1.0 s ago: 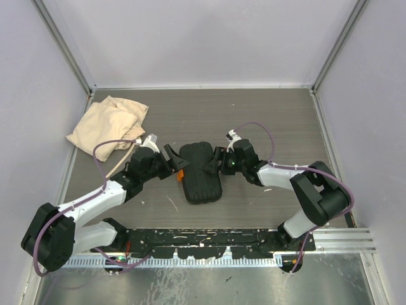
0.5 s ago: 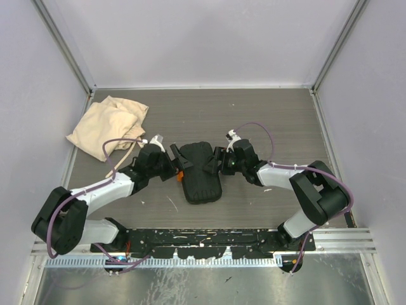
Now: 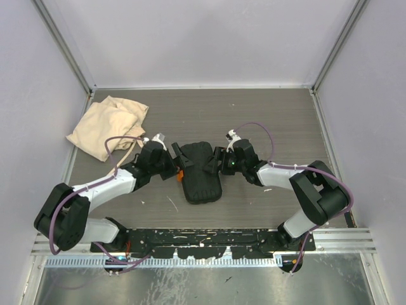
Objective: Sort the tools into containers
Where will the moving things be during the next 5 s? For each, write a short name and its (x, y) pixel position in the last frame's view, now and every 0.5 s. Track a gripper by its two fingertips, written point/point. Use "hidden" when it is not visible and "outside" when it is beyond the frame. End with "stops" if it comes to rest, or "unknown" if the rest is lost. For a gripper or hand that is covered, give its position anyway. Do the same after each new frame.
robot's left gripper: (179, 172)/(193, 163) (178, 178)/(193, 170) (178, 179)/(193, 171) (175, 176)/(192, 168) (177, 176)/(193, 169) (179, 176)/(194, 169) (181, 176)/(195, 169) (169, 169)/(188, 163) (136, 148)/(160, 145) (114, 163)/(139, 158) (103, 176)/(126, 167)
robot's right gripper: (204, 170)/(216, 171) (204, 170)/(216, 171) (205, 170)/(216, 171) (204, 170)/(216, 171) (204, 170)/(216, 171) (204, 170)/(216, 171) (204, 170)/(216, 171) (205, 170)/(218, 170) (227, 157)/(243, 157) (251, 157)/(273, 159) (258, 160)/(280, 165)

